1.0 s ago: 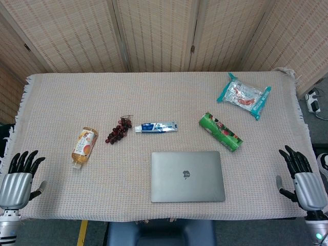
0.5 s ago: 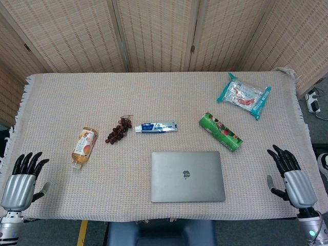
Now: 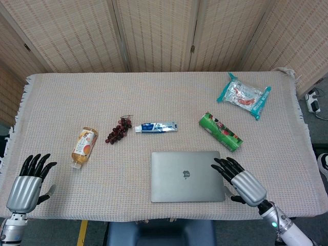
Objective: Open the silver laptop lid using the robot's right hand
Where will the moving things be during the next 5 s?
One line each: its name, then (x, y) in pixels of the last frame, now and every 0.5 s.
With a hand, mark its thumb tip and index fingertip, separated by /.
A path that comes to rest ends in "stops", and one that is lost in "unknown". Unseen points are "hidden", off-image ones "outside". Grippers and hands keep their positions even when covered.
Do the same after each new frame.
silver laptop: (188, 177) (188, 177) (188, 177) (187, 176) (187, 171) (186, 162) (184, 155) (183, 154) stops
blue and white toothpaste tube: (157, 128) (157, 128) (157, 128) (157, 128) (157, 128) (157, 128) (156, 125) (157, 122) stops
left robot hand: (55, 185)/(57, 163) (56, 187)/(59, 165) (56, 188)/(59, 165) (56, 188)/(58, 165) (59, 187)/(62, 165) (74, 188)/(79, 167) (91, 195)/(100, 174) (119, 189)/(135, 172) (138, 187)/(154, 170) (147, 183)/(162, 168) (148, 183)/(162, 168)
right robot hand: (224, 187)/(211, 166) (197, 200)/(179, 181) (187, 204)/(168, 187) (186, 202)/(167, 184) (185, 197)/(167, 180) (183, 186)/(166, 171) (180, 174)/(163, 158) (178, 168)/(161, 152) stops

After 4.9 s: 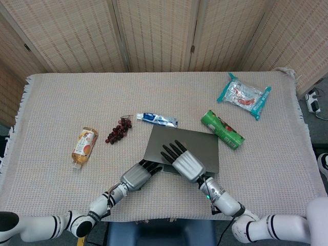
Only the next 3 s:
silver laptop: (182, 152) (182, 152) (183, 152) (185, 149) (186, 142) (187, 137) (187, 137)
right robot hand: (177, 168)/(161, 153) (179, 163)/(163, 145) (186, 148)/(172, 128) (195, 127)/(184, 106) (202, 115)/(193, 93) (209, 106)/(203, 83) (209, 106)/(203, 83)

